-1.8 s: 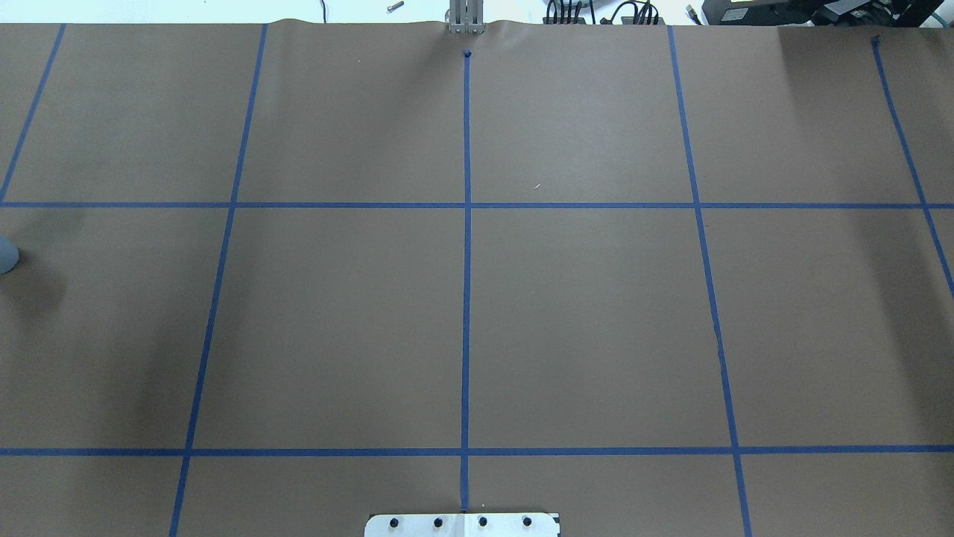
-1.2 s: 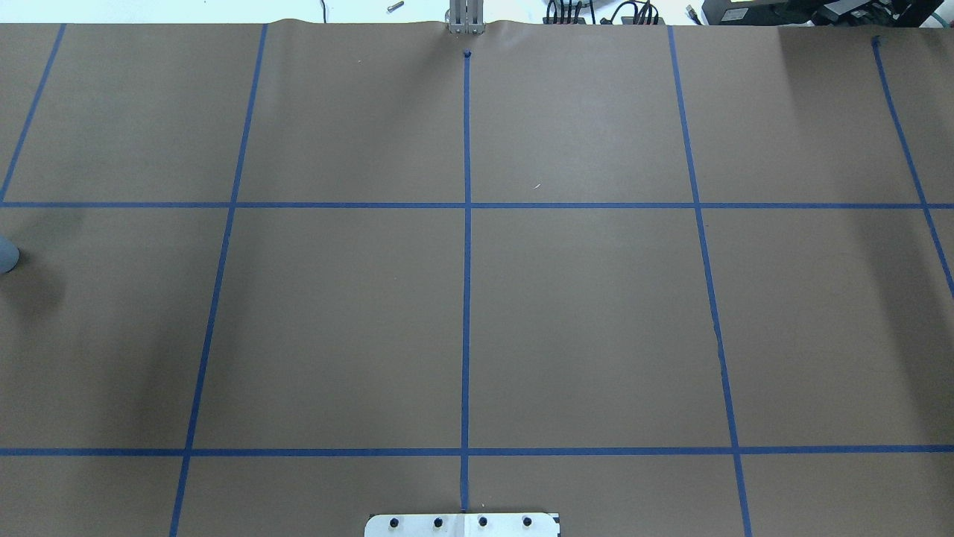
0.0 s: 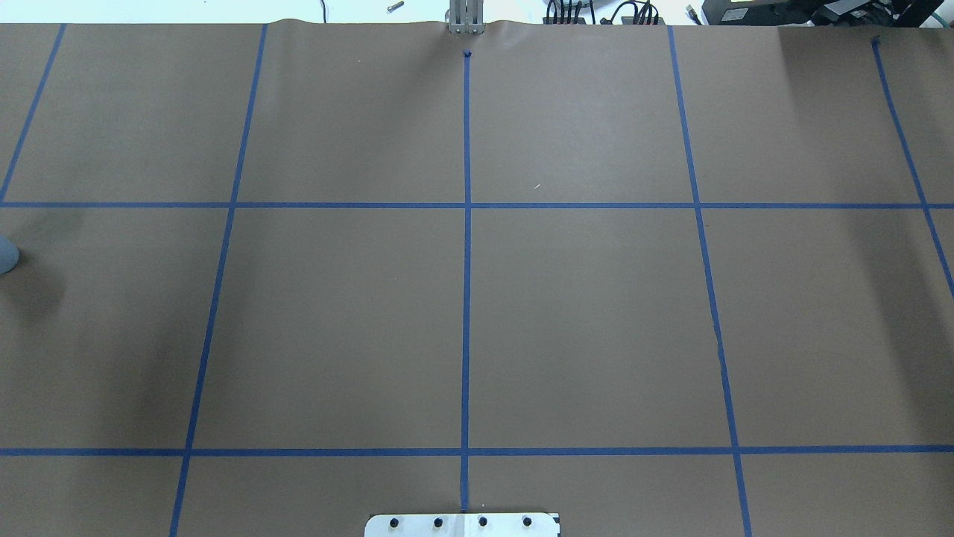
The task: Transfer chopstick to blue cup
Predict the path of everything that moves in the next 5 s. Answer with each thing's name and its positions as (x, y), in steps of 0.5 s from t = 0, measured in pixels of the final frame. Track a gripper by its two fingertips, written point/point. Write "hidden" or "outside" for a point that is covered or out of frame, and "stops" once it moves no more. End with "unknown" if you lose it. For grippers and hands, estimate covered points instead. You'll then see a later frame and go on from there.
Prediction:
blue cup: (3, 254) (3, 254) (3, 254) (3, 254) (3, 254) (3, 254) (5, 249) (8, 240) (134, 212) (287, 179) (415, 170)
robot's left gripper: outside outside outside outside outside outside outside outside (25, 119)/(27, 119) (237, 131)/(240, 130) (398, 178)/(400, 177)

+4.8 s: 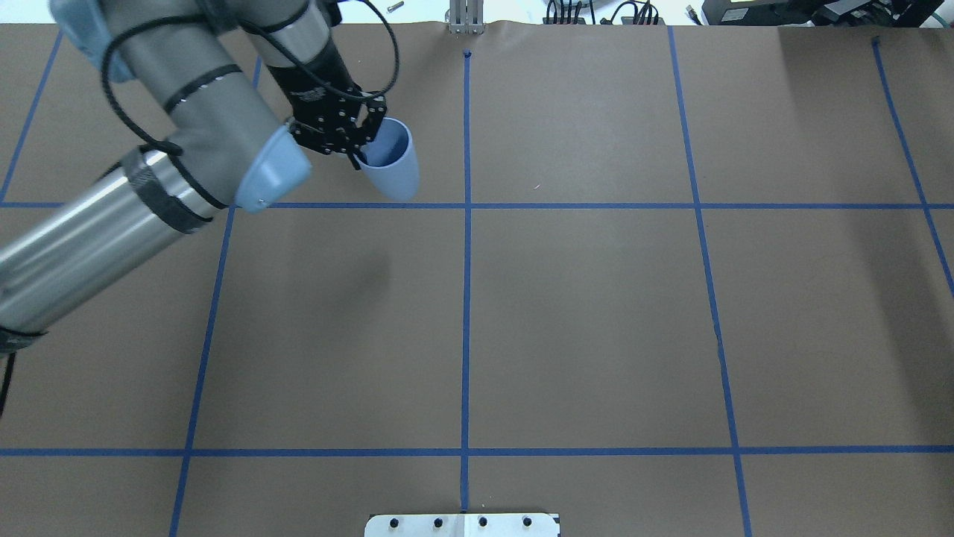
blue cup: (389, 157) (455, 195) (464, 217) stops
robot's left gripper: (358, 164)/(360, 163) (431, 203)/(433, 202) (438, 220)/(440, 220) (438, 223)/(449, 221) (399, 184)/(456, 168) (373, 159)/(432, 142) (361, 164)/(420, 147) stops

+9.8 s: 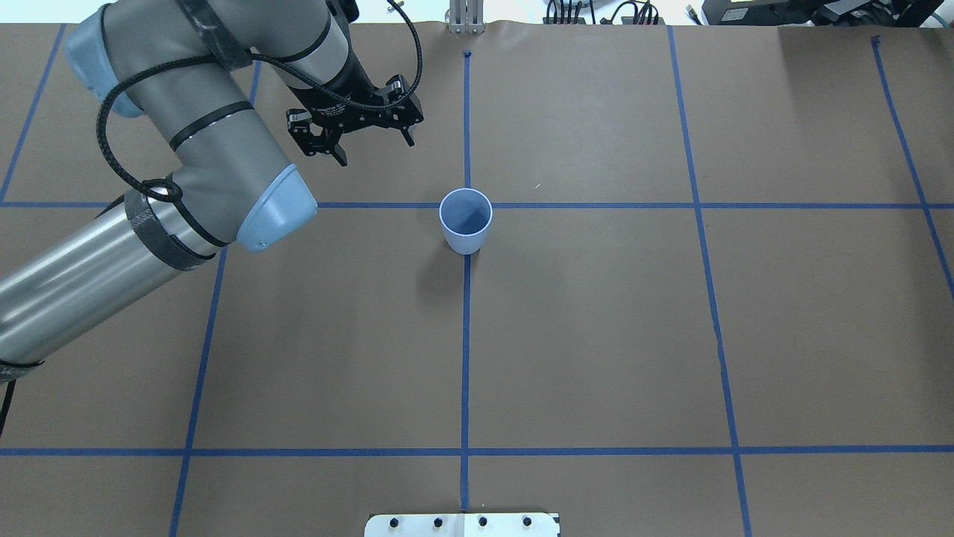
robot's left gripper: (348, 159)/(408, 141) (348, 159)/(409, 142) (352, 157)/(413, 140) (354, 156)/(415, 138) (355, 155)/(416, 138) (354, 156)/(415, 138) (350, 160)/(410, 142) (347, 161)/(407, 144) (325, 130)/(385, 110) (270, 88)/(332, 66) (180, 61)/(241, 41)
robot's right gripper: outside outside outside outside outside outside outside outside outside outside/(916, 2) outside

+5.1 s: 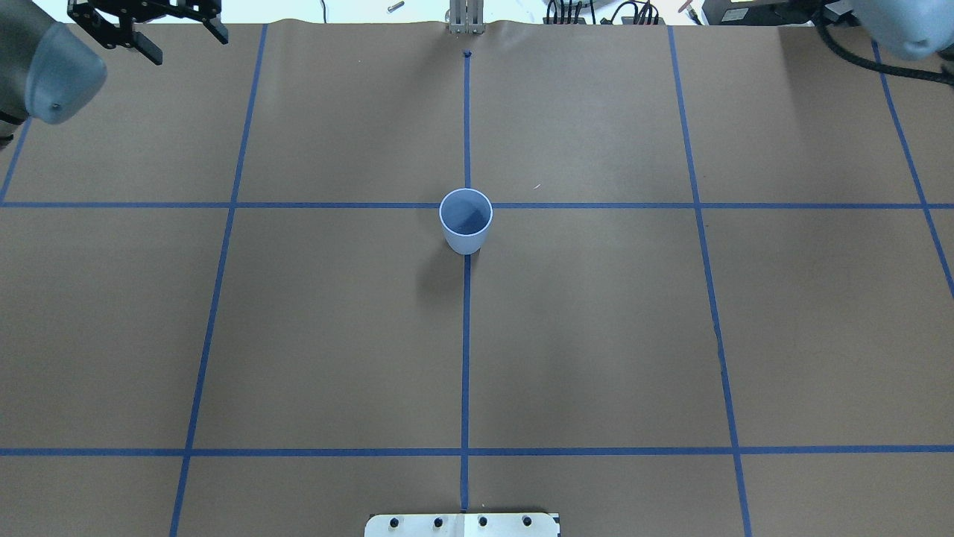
pink chopstick: (686, 4) (558, 91) (481, 164) hidden hidden hidden hidden (446, 227) stops
robot's left gripper: (164, 59)/(225, 40) (131, 62)/(191, 47) (124, 71)/(184, 56) (120, 73)/(180, 61) (119, 74)/(178, 62) (119, 75)/(178, 62) (119, 75)/(178, 63) (118, 75)/(178, 63) (104, 66)/(164, 56) outside/(49, 41) outside
robot's right gripper: outside (540, 92)/(546, 99) (463, 178)/(469, 184) (434, 228)/(440, 233) (426, 232)/(432, 238) (423, 233)/(429, 238) (423, 237)/(429, 242) (409, 218)/(440, 243) (440, 129)/(499, 173) (630, 91)/(694, 114) (846, 136)/(911, 133)

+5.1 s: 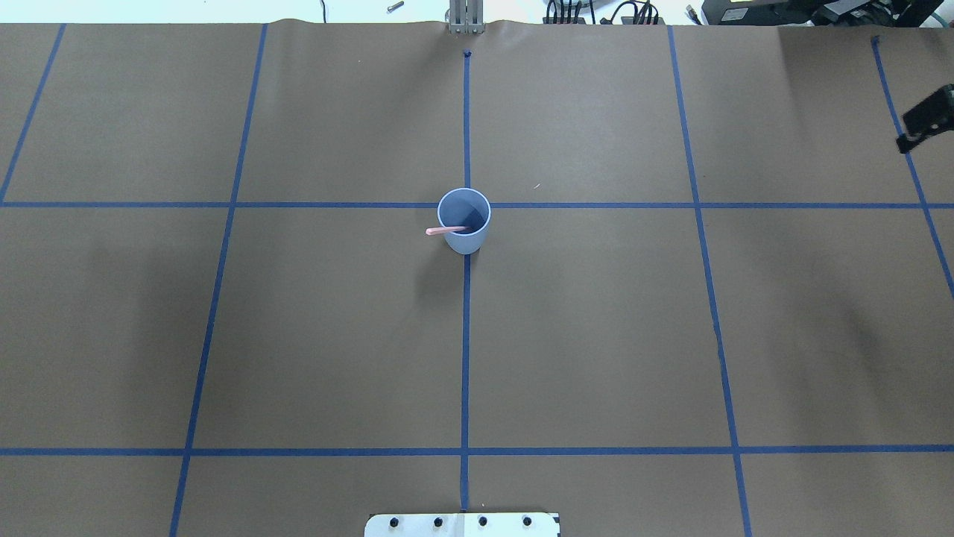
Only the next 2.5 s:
robot's right gripper: (892, 147)/outside outside outside outside outside outside

